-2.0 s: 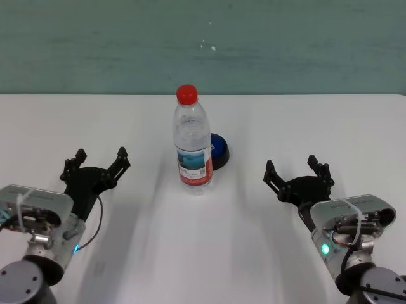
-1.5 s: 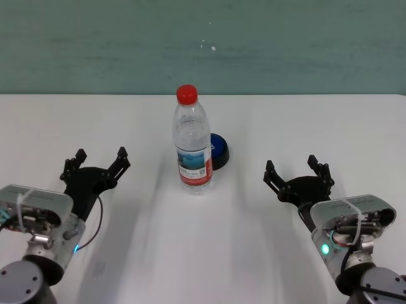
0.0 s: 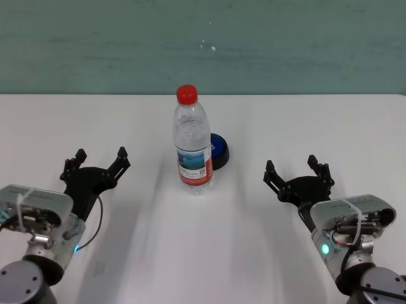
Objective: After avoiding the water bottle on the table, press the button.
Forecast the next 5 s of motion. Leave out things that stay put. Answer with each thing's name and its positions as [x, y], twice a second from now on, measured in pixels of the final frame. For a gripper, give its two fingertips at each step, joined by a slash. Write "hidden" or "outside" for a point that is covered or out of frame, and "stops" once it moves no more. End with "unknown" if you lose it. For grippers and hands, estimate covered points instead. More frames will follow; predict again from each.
left gripper: [82, 151]/[122, 149] [88, 151]/[129, 151] [93, 154]/[134, 156] [98, 157]/[140, 161] [105, 159]/[147, 165] [114, 161]/[155, 168] [121, 163]/[161, 170] [125, 162]/[165, 169] [127, 163]/[167, 170] [129, 162]/[169, 170] [124, 163]/[164, 170]

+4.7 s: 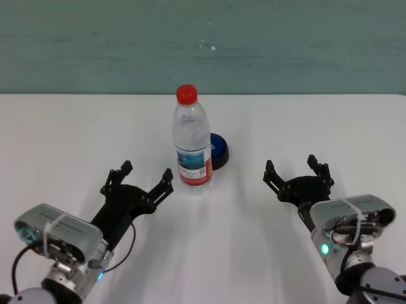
left gripper: [128, 163]/[168, 170] [121, 163]/[160, 170] [115, 162]/[157, 168] [114, 161]/[155, 168] [108, 160]/[150, 165] [98, 155]/[140, 160] [95, 155]/[137, 160] [92, 154]/[134, 158] [92, 150]/[133, 154] [94, 147]/[135, 152] [96, 142]/[137, 149]

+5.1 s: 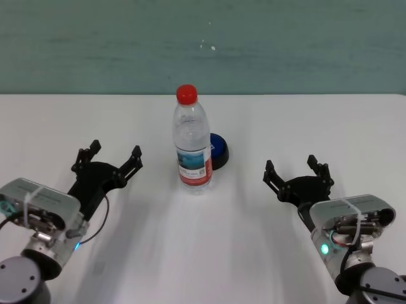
left gripper: [96, 142]/[137, 148] [98, 136]/[138, 142] [101, 132]/[141, 138] [103, 131]/[142, 138] [105, 129]/[143, 136] [107, 124]/[145, 131] [114, 114]/[151, 123] [120, 111]/[157, 122] [124, 110]/[161, 121] [130, 108]/[166, 120] [135, 106]/[171, 119]

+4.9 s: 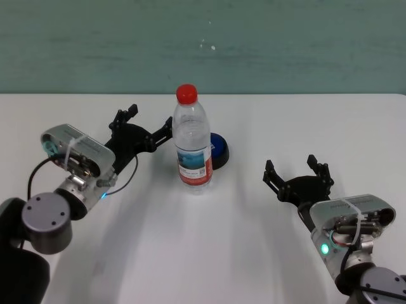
left gripper: [134, 106]/[171, 119] [135, 106]/[171, 118] [135, 106]/[171, 118] [136, 105]/[172, 117] [137, 102]/[172, 115] [134, 101]/[170, 113] [128, 100]/[164, 112] [113, 101]/[150, 111] [91, 105]/[130, 113] [80, 115]/[120, 121] [74, 130]/[116, 136]

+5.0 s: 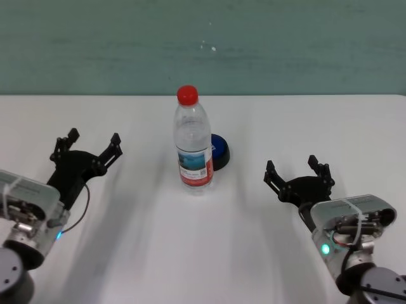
left gripper: [74, 130]/[116, 136] [85, 139]/[127, 144] [96, 147]/[137, 153] [103, 150]/[145, 157] [110, 156]/[151, 163] [114, 158]/[154, 166] stops
right gripper: [270, 163]/[312, 158] [270, 163]/[312, 158] [270, 163]/[312, 158] [270, 163]/[311, 158] [269, 163]/[311, 158] [270, 163]/[311, 158] [270, 161]/[312, 156] [271, 160]/[312, 154] [269, 154]/[310, 148] [265, 143]/[305, 136] [261, 131]/[300, 123]

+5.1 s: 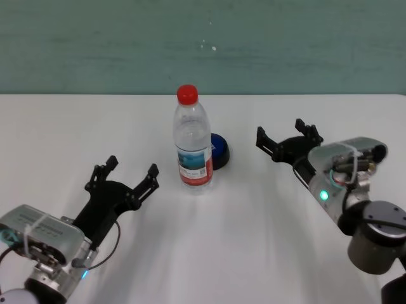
right gripper: [260, 129]/[299, 121] [252, 128]/[289, 119] [244, 126]/[280, 117] [237, 125]/[272, 116] [233, 125]/[267, 116] [225, 123]/[259, 114] [218, 126]/[251, 117] [214, 131]/[247, 122] [215, 134]/[248, 124] [221, 132]/[254, 123] [239, 123]/[274, 115]

